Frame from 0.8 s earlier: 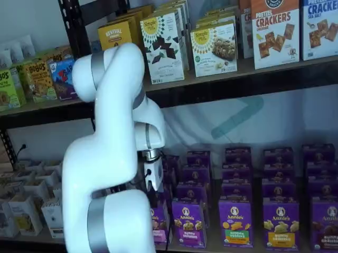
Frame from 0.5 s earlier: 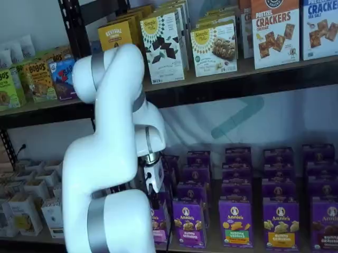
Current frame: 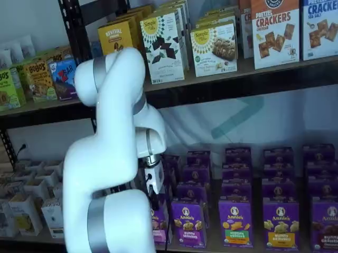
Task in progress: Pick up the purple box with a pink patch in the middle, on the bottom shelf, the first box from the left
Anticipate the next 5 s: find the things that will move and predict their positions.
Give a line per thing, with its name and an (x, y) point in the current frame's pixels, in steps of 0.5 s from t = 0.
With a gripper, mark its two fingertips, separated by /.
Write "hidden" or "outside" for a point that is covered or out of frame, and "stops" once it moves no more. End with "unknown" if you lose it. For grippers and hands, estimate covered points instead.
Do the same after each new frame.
gripper: (157, 208)/(162, 192) (156, 207)/(161, 192) (154, 204)/(159, 190) (155, 205)/(160, 191) (155, 206)/(161, 192) (154, 210)/(160, 197) (155, 213)/(160, 199) stops

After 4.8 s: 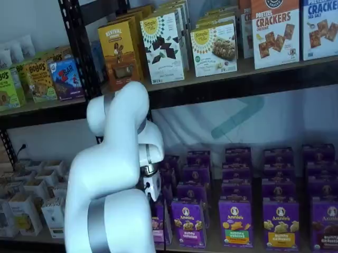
purple box with pink patch: (152, 221) (152, 221) (152, 221) (153, 221) (153, 222) (154, 222) (156, 222) (160, 223) (162, 225) (161, 226) (160, 225)
gripper: (154, 214)/(160, 200) (155, 214)/(160, 200) (156, 213)/(160, 203) (156, 213)/(160, 204) (157, 213)/(160, 205) (158, 212)/(160, 206) (159, 212)/(161, 206) (160, 211)/(163, 205) (163, 211)/(165, 205) (161, 211)/(163, 206) (159, 210)/(162, 204)

